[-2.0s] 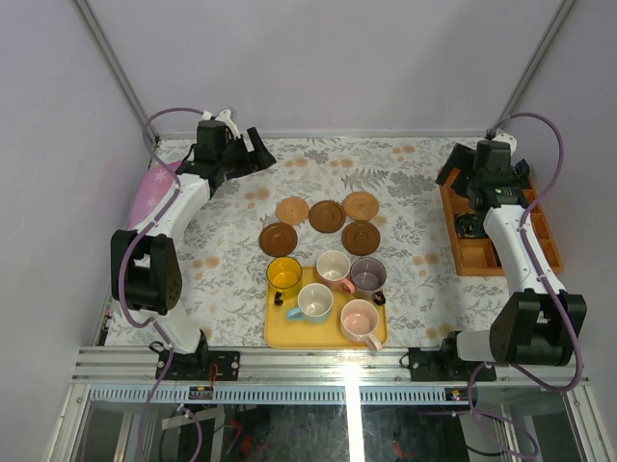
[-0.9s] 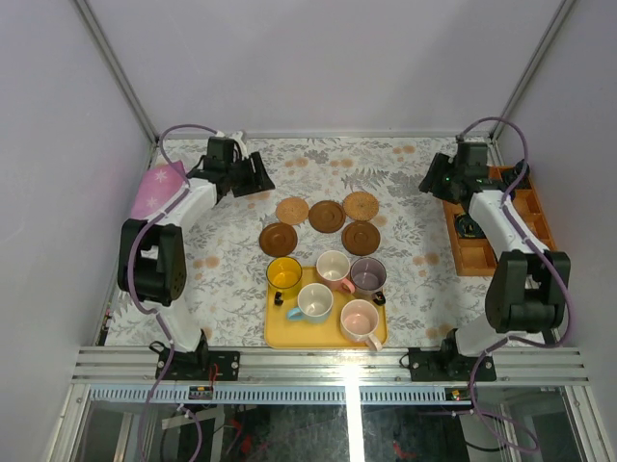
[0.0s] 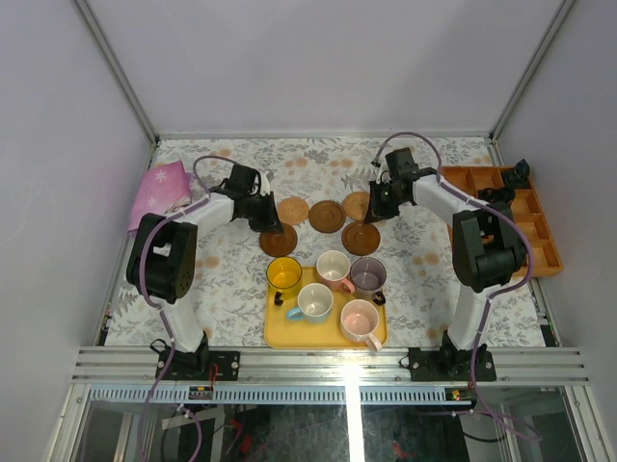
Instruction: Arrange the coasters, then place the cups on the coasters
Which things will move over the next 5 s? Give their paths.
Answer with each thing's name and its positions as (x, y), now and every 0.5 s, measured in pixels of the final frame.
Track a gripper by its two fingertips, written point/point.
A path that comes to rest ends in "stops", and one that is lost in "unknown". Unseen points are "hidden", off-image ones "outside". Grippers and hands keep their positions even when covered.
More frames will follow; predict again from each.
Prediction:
dark wooden coaster: (278, 240) (278, 240) (277, 239) (275, 238) (272, 236) (270, 236) (270, 236) (262, 231) (253, 216) (254, 202) (252, 196)
dark wooden coaster: (361, 238) (361, 238) (370, 238) (385, 234) (395, 230) (399, 228) (399, 228) (397, 223) (395, 212) (397, 202) (401, 198)
robot's left gripper: (283, 231)/(284, 231) (281, 242)/(282, 241) (280, 240)/(281, 239) (268, 234)/(268, 234) (256, 208)/(256, 208) (265, 219)/(266, 219) (278, 236)/(278, 236) (260, 231)/(260, 231) (249, 208)/(249, 208) (251, 197)/(251, 197) (249, 192)/(250, 191)
robot's right gripper: (366, 222)/(366, 222) (363, 240)/(363, 240) (370, 240)/(370, 240) (395, 232)/(395, 232) (400, 200)/(400, 200) (393, 208)/(393, 208) (395, 223)/(395, 223) (395, 217)/(395, 217) (394, 205)/(394, 205) (402, 198)/(402, 198) (407, 194)/(407, 194)

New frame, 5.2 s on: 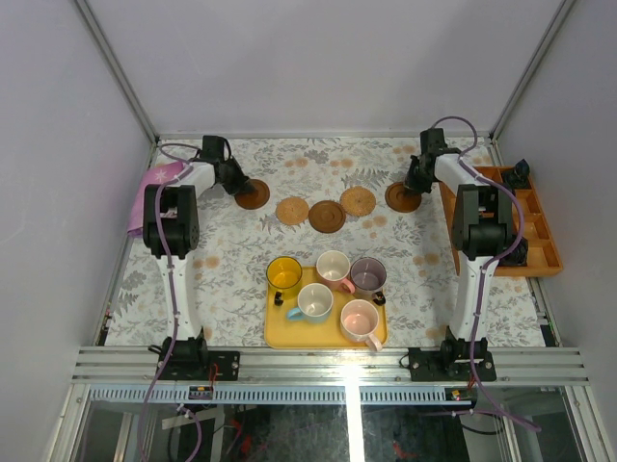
dark wooden coaster: (327, 217) (327, 217) (327, 217) (327, 217) (327, 217) (328, 212) (330, 203) (332, 197) stops
light woven coaster: (292, 211) (292, 211) (292, 211) (292, 211) (294, 208) (295, 203) (296, 200) (296, 199) stops
robot's left gripper: (251, 189)/(251, 188) (252, 182)/(252, 181) (278, 190)/(278, 189) (289, 205)/(289, 205) (288, 215)/(289, 215) (292, 205)/(292, 205) (291, 205)/(292, 204) (291, 203)/(291, 202) (288, 200)/(288, 200) stops
robot's right gripper: (407, 193)/(407, 193) (406, 184)/(406, 184) (363, 182)/(363, 182) (337, 202)/(337, 202) (323, 219)/(323, 219) (324, 210)/(324, 210) (332, 196)/(332, 196) (332, 192)/(332, 192) stops

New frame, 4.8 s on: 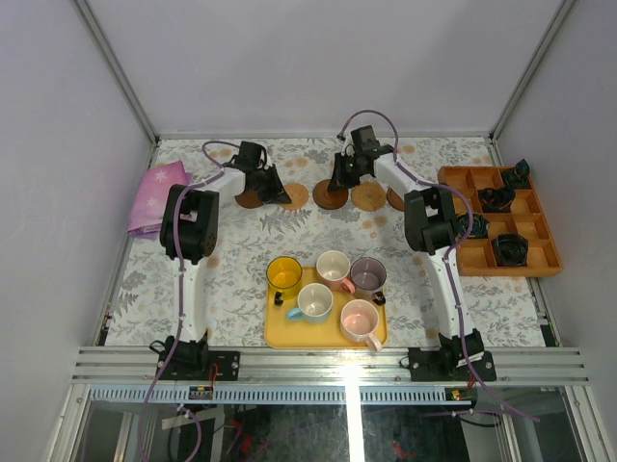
robot's left gripper: (287, 200)/(287, 199) (286, 198)/(286, 198) (289, 183)/(290, 183) (290, 183)/(291, 182) (286, 188)/(288, 186) (283, 187)/(286, 186) (282, 187)/(284, 185) (270, 182)/(272, 181) (259, 182)/(261, 181) stops
robot's right gripper: (329, 190)/(329, 190) (327, 185)/(330, 185) (335, 156)/(337, 156) (366, 188)/(366, 188) (371, 195)/(371, 195) (375, 199)/(375, 199) (376, 197)/(376, 197) (381, 172)/(381, 172) (406, 177)/(406, 177) (405, 193)/(405, 193) (409, 197)/(409, 197)

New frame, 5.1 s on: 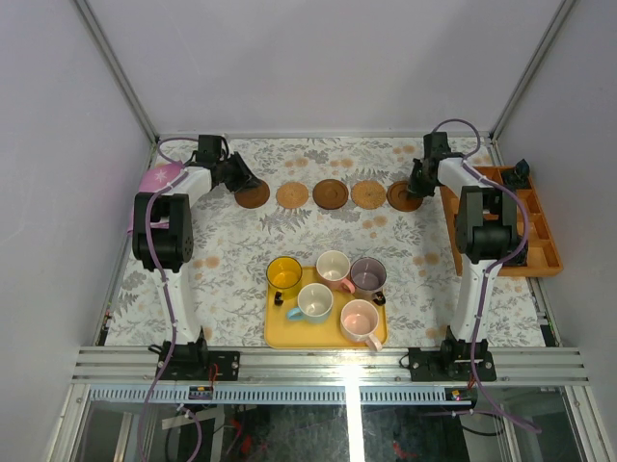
robot's left gripper: (256, 184)/(258, 182) (256, 184)/(259, 182) (257, 186)/(259, 184) (257, 183)/(260, 181) (255, 177)/(259, 174) (241, 168)/(258, 158) (236, 166)/(258, 156) (230, 150)/(257, 146) (238, 150)/(265, 147) (245, 166)/(273, 166) (242, 171)/(271, 170)
robot's right gripper: (410, 197)/(410, 197) (410, 193)/(410, 193) (411, 191)/(411, 191) (410, 190)/(410, 190) (415, 162)/(417, 162) (430, 137)/(449, 152) (434, 142)/(453, 157) (430, 121)/(463, 128) (414, 168)/(446, 173) (376, 258)/(405, 254) (369, 296)/(399, 288)

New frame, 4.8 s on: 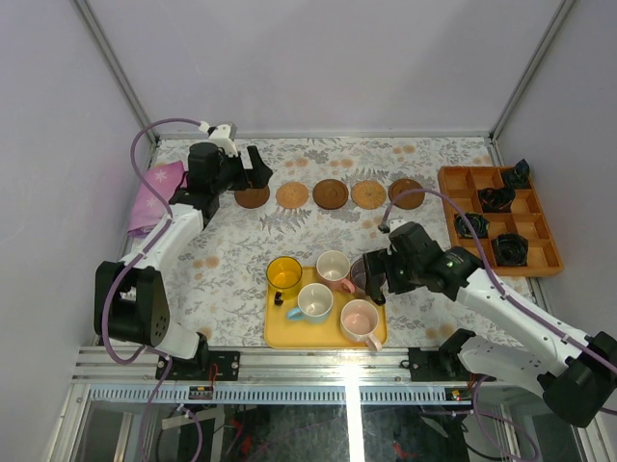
purple mug with black handle: (367, 278) (367, 278) (367, 276) (367, 275) (368, 275) (376, 256) (400, 219) (417, 190) (414, 172) (412, 176) (412, 181)
robot's left gripper: (242, 171)/(271, 170) (242, 172)/(271, 171) (240, 173)/(269, 172) (240, 175)/(270, 173) (241, 176)/(270, 175) (240, 177)/(269, 174) (244, 168)/(272, 164) (246, 162)/(274, 158) (247, 157)/(275, 152) stops
robot's right gripper: (367, 290)/(397, 282) (373, 294)/(400, 288) (372, 293)/(392, 288) (372, 294)/(384, 291) (375, 295)/(379, 293) (384, 274)/(388, 272) (408, 232)/(413, 231) (420, 206)/(424, 206) (415, 184)/(419, 184) (414, 189)/(418, 189) (414, 194)/(418, 194)

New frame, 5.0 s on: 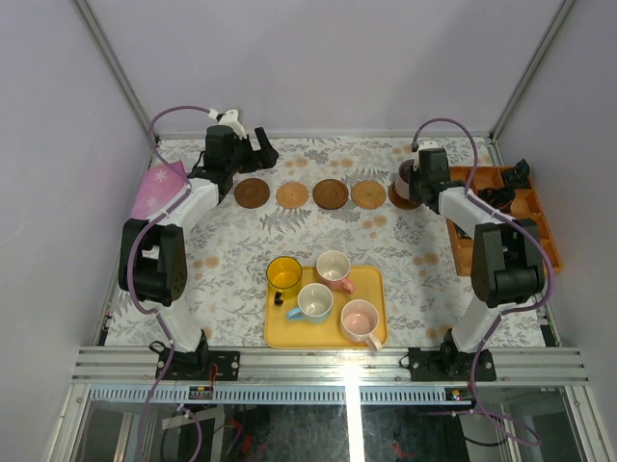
robot's left gripper: (247, 158)/(275, 153) (247, 158)/(275, 153) (248, 158)/(275, 153) (248, 159)/(276, 154) (248, 159)/(276, 154) (248, 164)/(276, 159) (245, 174)/(273, 170) (245, 176)/(273, 172) (243, 181)/(272, 177) (243, 184)/(271, 181) (242, 185)/(270, 182)
robot's right gripper: (415, 193)/(418, 193) (413, 195)/(417, 195) (413, 196)/(417, 195) (409, 195)/(423, 194) (410, 189)/(428, 188) (380, 193)/(401, 188) (353, 263)/(378, 247) (347, 286)/(366, 268) (342, 291)/(359, 275) (342, 290)/(354, 279) (346, 285)/(348, 283)

